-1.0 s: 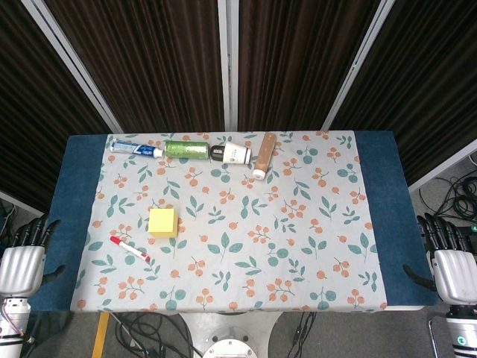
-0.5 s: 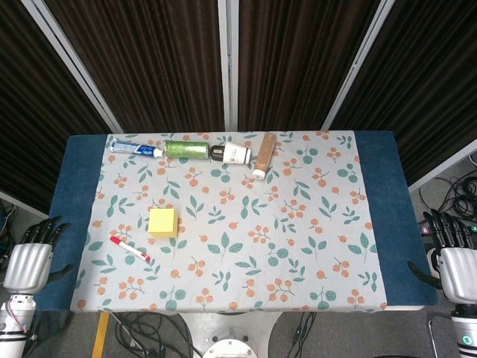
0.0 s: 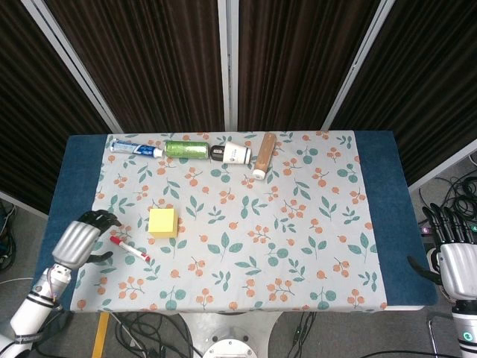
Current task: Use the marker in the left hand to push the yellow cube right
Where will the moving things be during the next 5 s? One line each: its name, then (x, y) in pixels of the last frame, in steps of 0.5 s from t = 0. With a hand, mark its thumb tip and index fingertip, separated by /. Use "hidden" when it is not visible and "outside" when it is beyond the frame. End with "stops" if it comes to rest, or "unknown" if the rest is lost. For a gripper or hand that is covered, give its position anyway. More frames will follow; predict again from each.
red and white marker: (130, 249) (130, 249) (130, 249) (130, 249) (130, 249) (130, 249) (128, 248) (119, 245) (118, 231) (135, 226) (154, 219)
yellow cube: (163, 223) (163, 223) (163, 223) (163, 223) (163, 223) (163, 223) (163, 223) (163, 223) (163, 223) (170, 221) (188, 215)
left robot hand: (112, 253)/(121, 225) (133, 260)/(142, 240) (131, 258)/(138, 242) (128, 257)/(133, 244) (128, 255)/(131, 245) (129, 252)/(132, 245) (127, 251)/(130, 244) (119, 248)/(119, 242) (119, 235)/(119, 227) (138, 229)/(138, 222) (155, 222)/(156, 215)
right robot hand: (408, 257)/(423, 207) (408, 260)/(424, 210) (408, 261)/(425, 212) (409, 262)/(425, 213) (410, 262)/(427, 214) (411, 263)/(428, 215) (411, 263)/(429, 215) (414, 262)/(432, 213) (417, 261)/(435, 213) (421, 264)/(442, 214) (425, 265)/(446, 216)

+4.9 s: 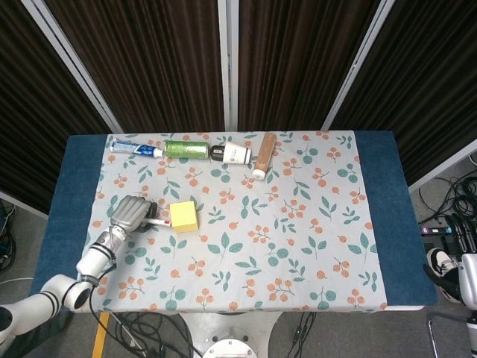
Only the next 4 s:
red and white marker: (150, 221) (168, 212) (163, 213) (173, 209) (195, 205) (215, 205) (198, 208) (178, 218) (174, 220)
yellow cube: (184, 216) (202, 208) (203, 207) (211, 206) (230, 206) (250, 207) stops
left robot hand: (152, 224)/(153, 216) (169, 215)/(170, 207) (163, 216)/(164, 208) (173, 212)/(174, 204) (196, 208)/(197, 201) (215, 208)/(217, 201) (197, 212)/(199, 204) (173, 223)/(181, 204) (119, 227)/(121, 195)
right robot hand: (424, 265)/(446, 216) (426, 266)/(449, 218) (425, 266)/(447, 217) (427, 267)/(451, 218) (432, 269)/(457, 220) (436, 270)/(462, 222) (434, 269)/(460, 220) (431, 267)/(456, 219) (427, 266)/(449, 217)

